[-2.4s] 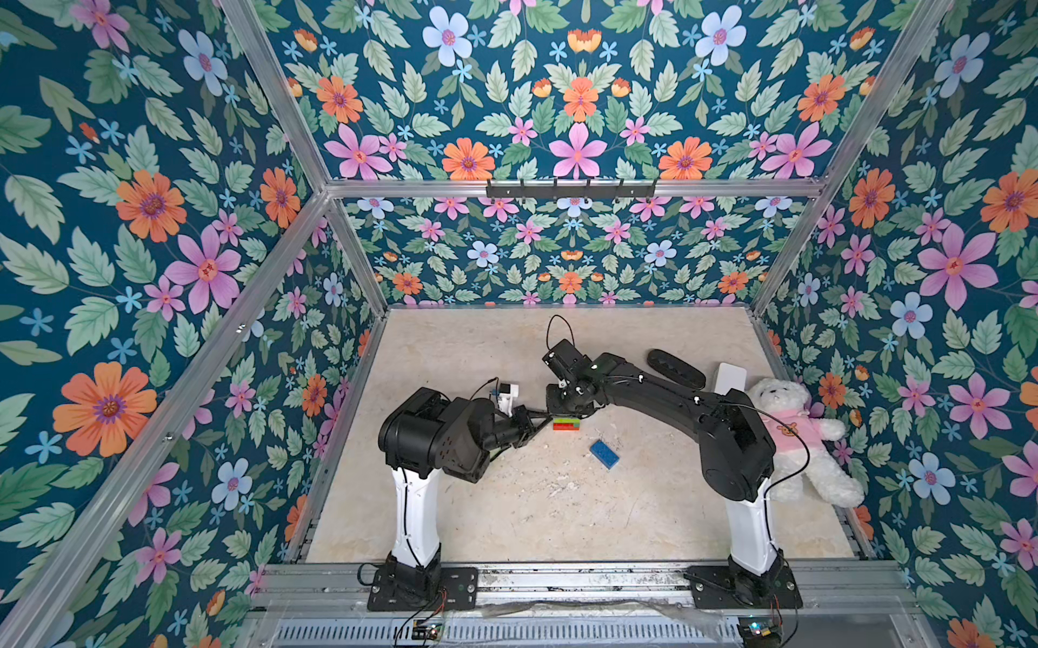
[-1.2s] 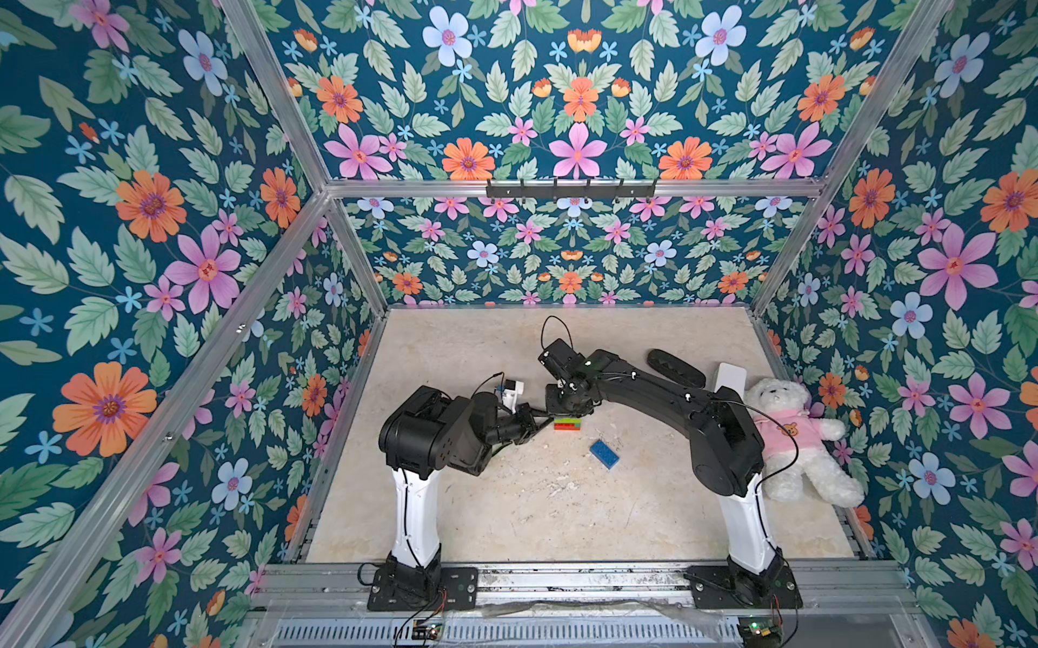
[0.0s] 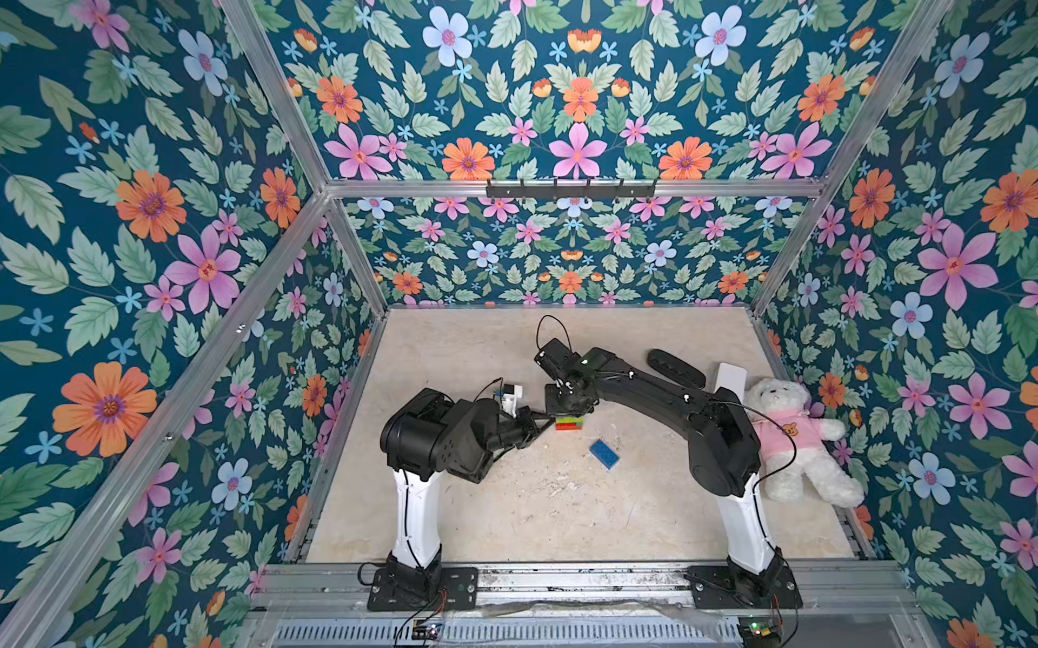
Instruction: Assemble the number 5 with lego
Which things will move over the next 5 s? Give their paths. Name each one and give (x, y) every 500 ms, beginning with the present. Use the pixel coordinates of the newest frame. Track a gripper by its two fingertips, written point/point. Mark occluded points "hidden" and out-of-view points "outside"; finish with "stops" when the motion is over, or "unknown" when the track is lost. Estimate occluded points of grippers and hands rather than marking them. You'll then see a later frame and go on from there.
left gripper: (556, 416)/(555, 420) (537, 415)/(535, 421) (513, 424)/(510, 433) (504, 430)/(501, 441) (539, 449)/(535, 461) (553, 456)/(547, 467) (558, 457)/(550, 465) (559, 444)/(552, 453) (557, 424)/(550, 434) (560, 417)/(552, 424) (562, 413)/(553, 418)
right gripper: (551, 411)/(563, 413) (549, 425)/(560, 429) (544, 452)/(556, 456) (545, 457)/(560, 463) (592, 431)/(600, 442) (597, 416)/(604, 427) (589, 409)/(597, 417) (584, 412)/(589, 418) (577, 413)/(582, 419) stops

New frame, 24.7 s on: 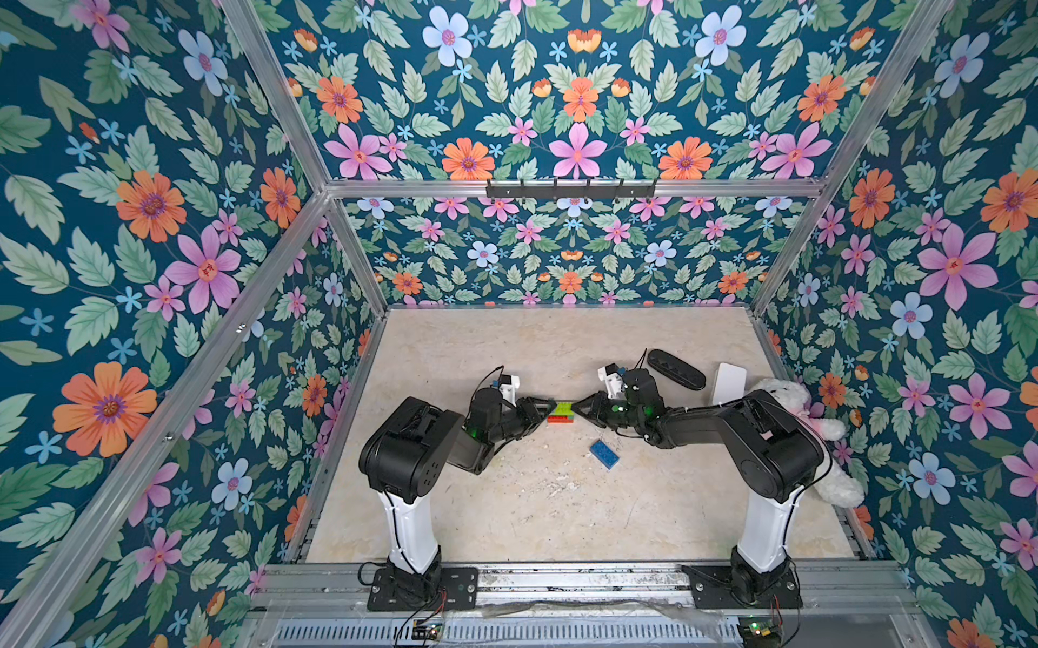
left gripper: (558, 402)/(553, 408) (561, 399)/(555, 407) (558, 397)/(553, 403) (546, 397)/(541, 403) (542, 400)/(537, 408) (536, 405)/(531, 414) stops

